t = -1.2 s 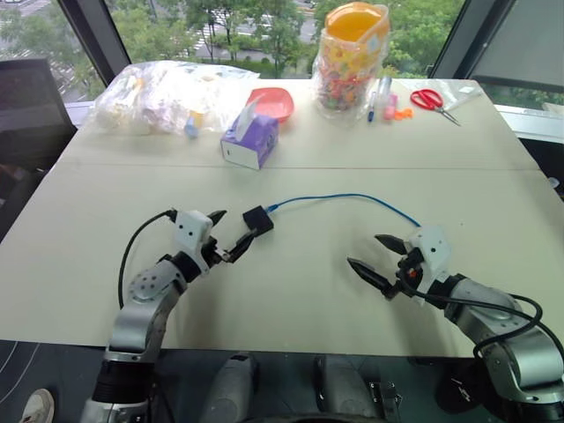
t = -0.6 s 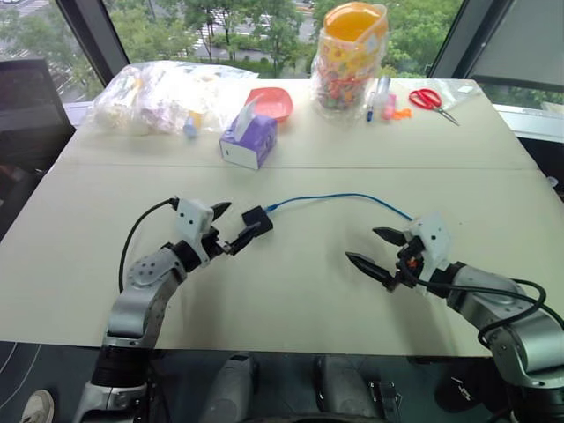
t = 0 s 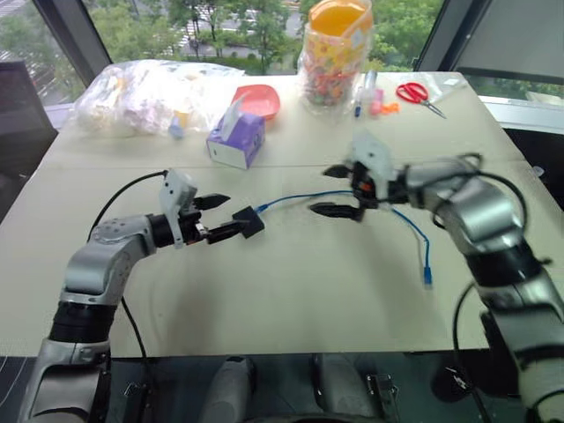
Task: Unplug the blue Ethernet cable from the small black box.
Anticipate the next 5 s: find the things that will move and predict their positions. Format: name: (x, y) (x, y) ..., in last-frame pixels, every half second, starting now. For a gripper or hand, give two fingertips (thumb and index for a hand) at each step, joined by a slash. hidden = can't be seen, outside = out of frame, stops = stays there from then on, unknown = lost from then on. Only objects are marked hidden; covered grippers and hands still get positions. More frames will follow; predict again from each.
small black box: (248, 222) (240, 223) (233, 223) (226, 223) (249, 189) (284, 166) (272, 180) (270, 189) (271, 200) stops
blue Ethernet cable: (368, 203) (362, 203) (356, 204) (351, 205) (368, 198) (393, 197) (387, 201) (385, 204) (386, 207) stops
left gripper: (231, 197)/(249, 222) (218, 197)/(239, 221) (206, 197)/(230, 220) (194, 197)/(221, 219) (222, 186)/(244, 208) (262, 172)/(276, 192) (277, 176)/(286, 190) (277, 192)/(280, 202) (275, 202)/(278, 213) stops
right gripper: (322, 173)/(308, 207) (285, 184)/(279, 211) (263, 199)/(261, 216) (242, 213)/(243, 220) (269, 180)/(269, 187) (308, 153)/(306, 160) (296, 164)/(295, 171) (304, 162)/(303, 177) (308, 171)/(302, 192) (297, 187)/(288, 206) (293, 187)/(287, 203)
human hand: outside outside outside outside outside outside outside outside outside (535, 154)/(539, 163) (501, 136)/(510, 146)

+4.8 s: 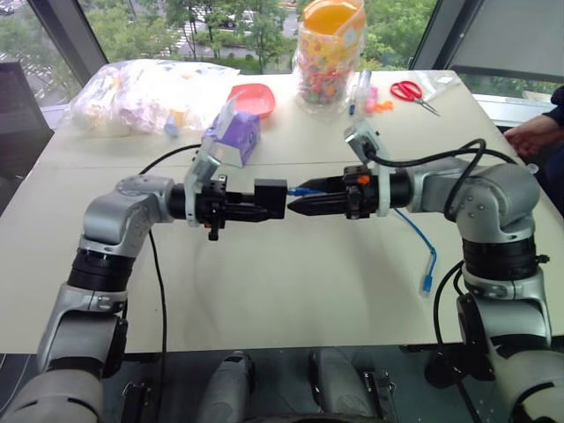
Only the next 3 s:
small black box: (271, 198) (269, 203) (268, 203) (267, 201) (268, 203) (282, 210) (287, 207)
blue Ethernet cable: (387, 207) (386, 209) (386, 209) (389, 209) (390, 212) (416, 219) (428, 223)
left gripper: (274, 201)/(278, 212) (273, 206)/(276, 217) (272, 204)/(276, 216) (271, 204)/(275, 214) (271, 204)/(275, 216) (286, 213)/(289, 222) (291, 211)/(294, 219)
right gripper: (297, 187)/(287, 206) (291, 188)/(286, 201) (289, 189)/(285, 202) (288, 191)/(285, 197) (290, 193)/(286, 198) (326, 184)/(324, 189) (340, 182)/(339, 186)
human hand: (504, 134)/(510, 148) (500, 134)/(507, 143) (500, 129)/(499, 137) (500, 130)/(499, 137) (501, 130)/(501, 138) (510, 134)/(507, 142) (513, 134)/(510, 142)

